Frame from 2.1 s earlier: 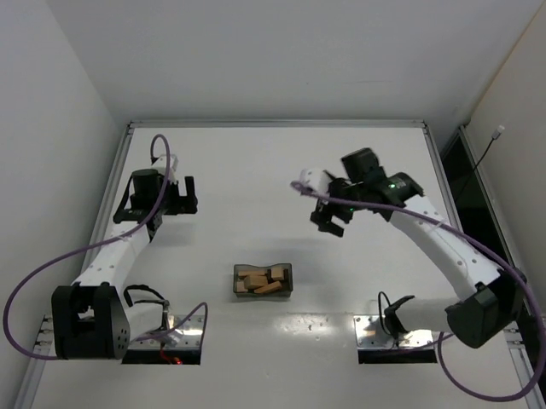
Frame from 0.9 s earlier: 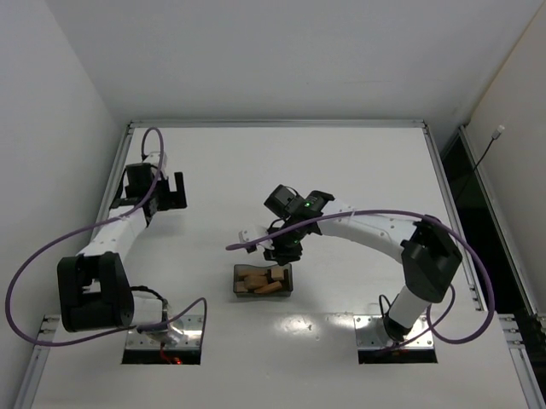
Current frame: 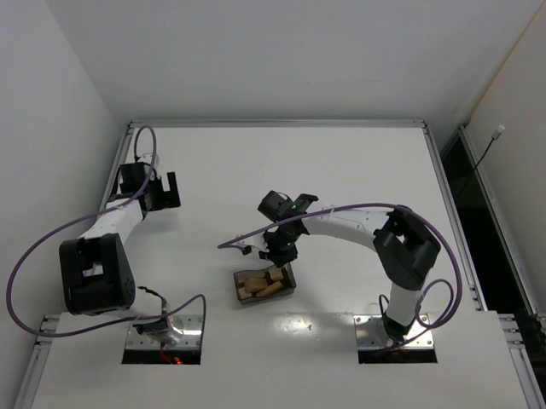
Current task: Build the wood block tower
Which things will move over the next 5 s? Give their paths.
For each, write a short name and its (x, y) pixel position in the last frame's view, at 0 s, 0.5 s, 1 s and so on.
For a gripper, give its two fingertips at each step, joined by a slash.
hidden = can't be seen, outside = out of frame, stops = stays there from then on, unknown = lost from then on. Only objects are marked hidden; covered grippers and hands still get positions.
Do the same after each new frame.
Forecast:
grey translucent bin: (264, 284) hidden (291, 187) (289, 203) (293, 202) (288, 196) (291, 156) (343, 149) (375, 154) (383, 158) (385, 159)
long light wood block: (270, 290) hidden hidden hidden hidden (297, 231) stops
long light wood block: (252, 279) hidden (285, 179) (279, 199) (269, 216) (267, 218) hidden (267, 218) stops
wide brown wood block: (255, 285) hidden (281, 185) (276, 205) (257, 219) (257, 219) hidden (257, 219) stops
light wood cube: (244, 293) hidden hidden (231, 208) (221, 209) stops
light wood cube: (276, 273) hidden hidden hidden (286, 206) (276, 209) hidden (276, 209) stops
dark notched wood block: (268, 279) hidden hidden hidden (279, 215) (278, 217) hidden (278, 217) stops
dark wood cube: (286, 282) hidden hidden hidden hidden hidden hidden (288, 241) stops
robot's left gripper: (150, 204)/(178, 200) (152, 203)/(179, 198) (148, 201)/(175, 195) (138, 203)/(165, 195) (140, 207)/(165, 197) (142, 205)/(167, 197) (142, 196)/(170, 192) (161, 190)/(189, 190) (164, 189)/(192, 190) stops
robot's right gripper: (277, 267)/(277, 267) (290, 217)/(290, 217) (298, 184)/(298, 184) (289, 208)/(289, 208) (288, 219)/(288, 219) (280, 209)/(280, 209) (285, 162)/(285, 162) (356, 120)/(356, 120) (396, 147)/(396, 147) (391, 166)/(391, 166) (390, 163)/(409, 162)

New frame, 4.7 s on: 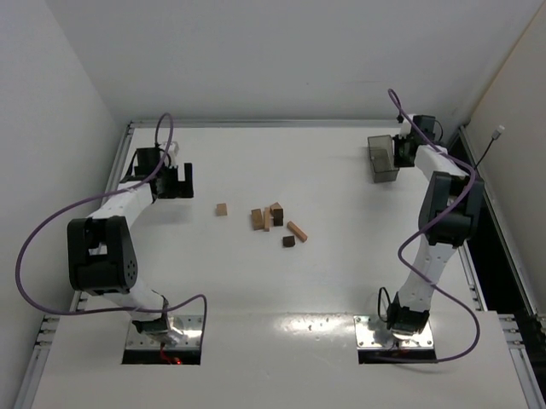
long light wood block: (297, 231) (297, 231) (297, 231) (297, 231) (297, 231) (297, 231) (297, 231) (296, 232) (297, 233) (299, 230) (296, 218)
robot's left gripper: (167, 192)/(194, 192) (167, 191)/(194, 192) (193, 184)/(219, 191) (191, 188)/(218, 195) (187, 188)/(215, 195) (185, 187)/(213, 194) (182, 186)/(210, 192) stops
robot's right gripper: (395, 162)/(396, 162) (393, 159)/(413, 156) (327, 196)/(336, 185) (308, 228)/(316, 217) (293, 228)/(300, 217) (296, 231)/(300, 225) (296, 230)/(299, 225) (293, 235)/(297, 230) (295, 235)/(299, 229) (297, 235)/(297, 235) (298, 202)/(299, 201)

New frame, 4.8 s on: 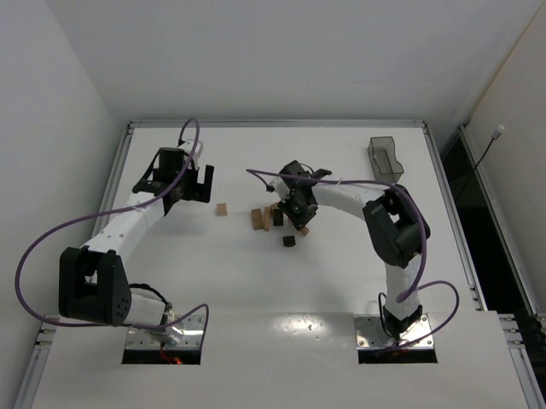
long light wood block: (299, 225) (291, 207) (282, 216) (269, 219) (275, 199) (265, 200) (270, 198) stops
long light wood block: (267, 218) (267, 218) (264, 219) (251, 226) (251, 226) (251, 226) (251, 226) (251, 226) (251, 226) (251, 226) (253, 232)
wide brown wood block: (257, 219) (257, 219) (255, 220) (243, 226) (243, 226) (243, 226) (243, 226) (243, 226) (243, 226) (243, 226) (243, 231)
light wood cube: (276, 209) (276, 209) (271, 211) (254, 217) (254, 217) (254, 217) (254, 217) (254, 217) (254, 217) (254, 217) hidden
dark notched wood block: (278, 217) (278, 217) (274, 219) (259, 227) (259, 227) (259, 227) (259, 227) (259, 227) (259, 227) (260, 227) (262, 230)
robot's left gripper: (180, 187)/(208, 192) (179, 187)/(208, 192) (178, 187)/(206, 192) (178, 187)/(206, 192) (178, 188)/(207, 193) (180, 189)/(208, 195) (181, 188)/(209, 194) (182, 189)/(210, 194) (197, 195)/(223, 202) (233, 203)/(253, 219) (244, 208)/(259, 226)
robot's right gripper: (298, 228)/(299, 226) (291, 207)/(292, 206) (283, 218)/(285, 217) (269, 224)/(270, 223) (275, 201)/(277, 201) (264, 203)/(265, 204) (270, 198)/(274, 199) (284, 192)/(297, 195) (283, 182)/(293, 174) (318, 180)/(329, 172) (330, 175)/(341, 168)

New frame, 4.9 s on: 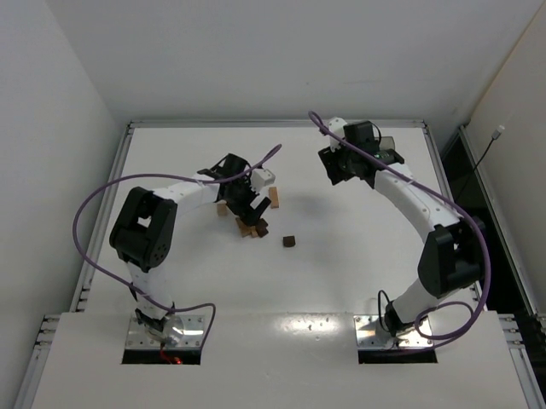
long light wood block: (252, 227) (260, 253) (264, 257) (265, 257) (265, 257) (265, 257) (265, 257) (265, 257) (262, 251) (253, 234) (261, 164)
wide brown wood block: (243, 226) (242, 253) (241, 259) stops
dark notched wood block: (261, 228) (269, 239) (269, 240) (270, 240) hidden hidden hidden hidden hidden (270, 240) (270, 240)
robot's left gripper: (243, 206)/(258, 224) (255, 246)/(263, 266) (250, 241)/(261, 263) (199, 203)/(225, 212) (168, 187)/(198, 190) (164, 186)/(193, 188) (164, 186)/(193, 188) (164, 186)/(193, 188) (164, 188)/(193, 189) stops
robot's right gripper: (330, 175)/(341, 168) (331, 176)/(342, 170) (324, 181)/(330, 177) (272, 248)/(272, 246) (264, 263)/(265, 262) (263, 262)/(263, 261) (260, 257)/(262, 254) (260, 257)/(263, 252) (263, 261)/(264, 257) (259, 251)/(259, 250) (270, 154)/(272, 153)

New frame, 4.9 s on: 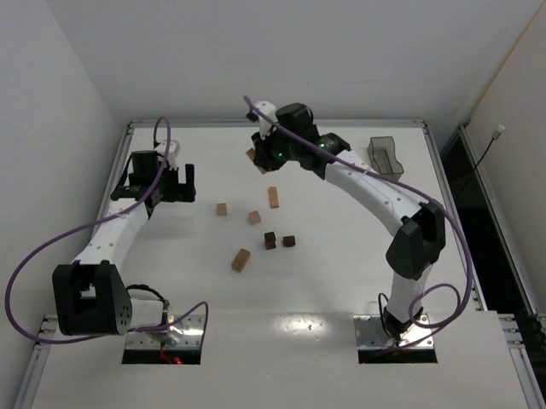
long light wood block: (257, 161) (291, 183) (293, 193) (286, 200) (282, 198) (279, 196) (279, 196) (281, 197) (282, 197) (280, 197) (277, 198)
robot's right gripper: (257, 161)/(258, 160) (305, 184)/(305, 184) (292, 192)/(293, 192) (286, 200)/(287, 200) (280, 198)/(281, 199) (278, 196)/(279, 196) (275, 194)/(282, 197) (281, 193)/(289, 196) (281, 193)/(289, 196) (277, 193)/(285, 197) (271, 196)/(279, 199)

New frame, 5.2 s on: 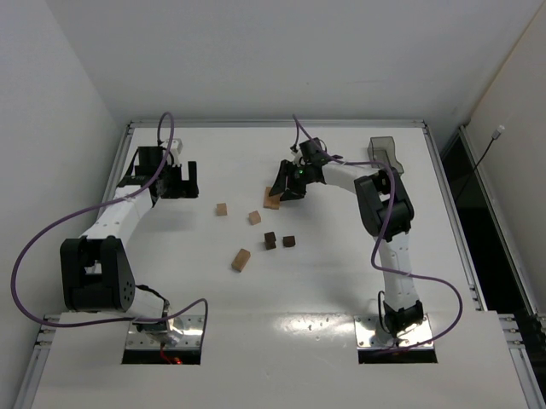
light wood cube: (221, 209) (221, 209) (221, 209) (221, 209) (221, 209) hidden hidden (221, 209) (222, 209) (240, 185) (264, 185)
robot's left gripper: (171, 191)/(198, 191) (180, 191)/(207, 193) (220, 193)/(245, 201) (223, 201)/(248, 209) (223, 206)/(248, 218) (214, 219)/(239, 231) (219, 212)/(240, 218) (217, 213)/(231, 215) (222, 209)/(228, 209) (233, 191)/(239, 190) (265, 183)/(271, 183)
robot's right gripper: (271, 196)/(279, 199) (291, 193)/(300, 196) (324, 169)/(334, 168) (345, 182)/(356, 180) (356, 193)/(365, 188) stops

